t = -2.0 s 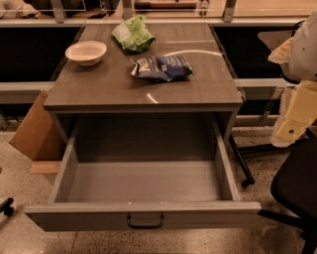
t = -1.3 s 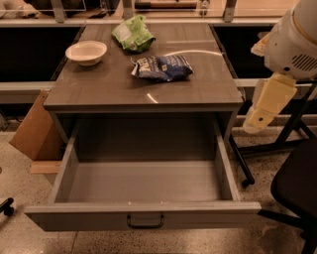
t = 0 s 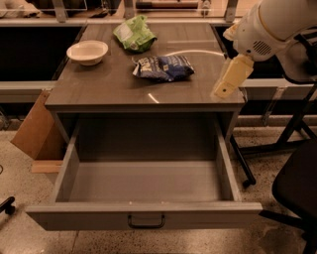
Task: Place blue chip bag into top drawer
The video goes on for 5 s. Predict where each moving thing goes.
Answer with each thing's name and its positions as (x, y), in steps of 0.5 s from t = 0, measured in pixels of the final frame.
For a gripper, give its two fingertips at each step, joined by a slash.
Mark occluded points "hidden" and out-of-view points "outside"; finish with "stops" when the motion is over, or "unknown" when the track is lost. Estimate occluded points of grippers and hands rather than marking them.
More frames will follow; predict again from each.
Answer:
robot gripper with yellow fingers: (215, 97)/(224, 35) (189, 91)/(202, 41) (179, 89)/(194, 43) (175, 87)/(189, 42) (167, 82)/(181, 38) (165, 80)/(179, 39) (161, 81)/(176, 43) (157, 82)/(172, 47) (159, 71)/(168, 49) (162, 59)/(164, 50) (160, 54)/(159, 50)

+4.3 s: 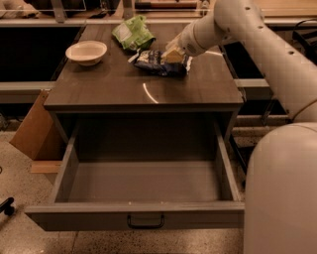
blue chip bag: (161, 63) (161, 63) (161, 63) (161, 63) (161, 63) (161, 63) (161, 63) (159, 63) (159, 61) (160, 55) (157, 57)
robot gripper with yellow fingers: (162, 60)/(166, 50) (161, 56)/(161, 50) (161, 54)/(160, 50) (160, 57)/(163, 48) (154, 67)/(168, 45) (148, 70)/(167, 43) (146, 73)/(163, 47) (146, 73)/(159, 54) (149, 66)/(155, 55) (153, 56)/(156, 49) (152, 56)/(155, 49)

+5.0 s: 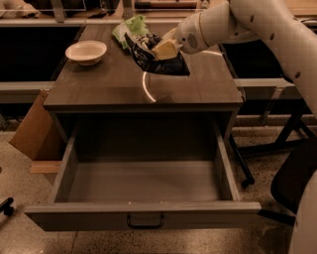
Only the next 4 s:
blue chip bag: (157, 57) (156, 60) (159, 77) (163, 101) (166, 121) (164, 125) (162, 138) (160, 153) (160, 161)
robot gripper with yellow fingers: (152, 56)/(155, 49) (152, 59)/(155, 51) (154, 77)/(157, 68) (158, 102)/(161, 92) (159, 128)/(161, 116) (157, 131)/(159, 119) (153, 142)/(156, 131) (150, 155)/(153, 145) (149, 162)/(152, 153)

